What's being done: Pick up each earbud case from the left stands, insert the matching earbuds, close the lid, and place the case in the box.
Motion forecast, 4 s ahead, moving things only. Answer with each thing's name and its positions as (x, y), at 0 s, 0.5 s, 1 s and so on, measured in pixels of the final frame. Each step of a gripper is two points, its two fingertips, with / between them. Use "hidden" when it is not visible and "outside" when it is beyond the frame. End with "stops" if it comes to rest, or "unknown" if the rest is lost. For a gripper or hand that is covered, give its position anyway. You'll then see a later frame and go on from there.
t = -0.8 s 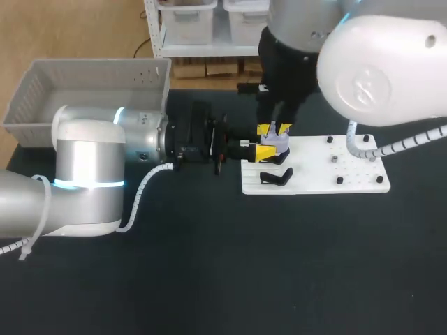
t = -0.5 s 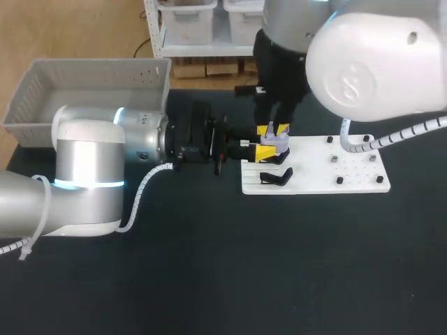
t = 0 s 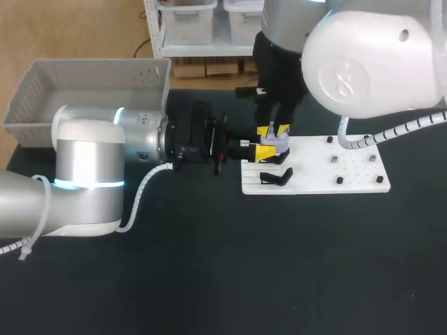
lavender earbud case: (275, 138) (275, 138) (275, 138) (275, 138) (275, 138) (275, 138) (273, 137) (269, 136) (265, 134)
robot's left gripper: (275, 139)/(275, 148) (275, 139)/(275, 148) (275, 139)/(275, 148) (275, 139)/(275, 149) (275, 139)/(275, 148) (275, 139)/(275, 148) (275, 139)/(275, 149) (275, 139)/(275, 149) (264, 132)/(265, 141)
robot's right gripper: (267, 134)/(275, 134) (267, 135)/(276, 135) (267, 136)/(275, 135) (260, 136)/(280, 134) (266, 103)/(315, 108) (282, 117)/(328, 125) (280, 129)/(327, 137) (285, 116)/(333, 120) (297, 122)/(347, 129)

